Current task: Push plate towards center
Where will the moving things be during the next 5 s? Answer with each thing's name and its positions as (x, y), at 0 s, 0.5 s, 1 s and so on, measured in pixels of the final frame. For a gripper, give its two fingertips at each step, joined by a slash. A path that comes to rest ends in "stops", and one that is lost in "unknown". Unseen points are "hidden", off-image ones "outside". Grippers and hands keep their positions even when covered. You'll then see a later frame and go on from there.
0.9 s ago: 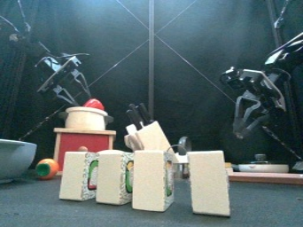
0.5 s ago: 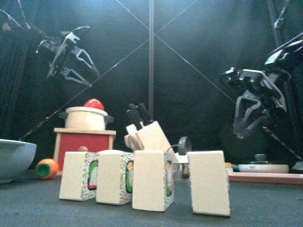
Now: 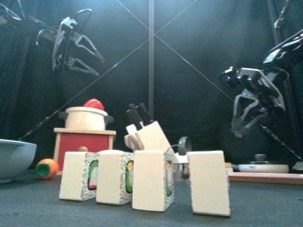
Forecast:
pink rectangular plate: (256, 177) (256, 177) (256, 177) (256, 177) (256, 177) (256, 177) (256, 177) (254, 178) (247, 180) (240, 182) (236, 183)
yellow and white sponge: (220, 167) (220, 167) (220, 167) (220, 167) (220, 167) (220, 167) (220, 167) (219, 167) (210, 168) (202, 168) (193, 168)
small metal pot with wire handle: (177, 166) (177, 166) (177, 166) (177, 166) (177, 166) (177, 166) (177, 166) (177, 166) (172, 166) (168, 166) (167, 166)
left gripper: (99, 75)/(104, 61) (105, 55)/(103, 35) (98, 47)/(89, 26) (97, 51)/(88, 29) (96, 53)/(88, 31) (95, 55)/(87, 33) (95, 56)/(86, 34) stops
right gripper: (234, 135)/(240, 136) (235, 138)/(240, 139) (245, 154)/(249, 155) (271, 160)/(276, 160) (283, 165)/(288, 165) (282, 168)/(288, 168) (282, 172)/(290, 172) (281, 175)/(287, 175) (290, 176)/(295, 176) (300, 177)/(301, 177) (288, 178)/(293, 178)

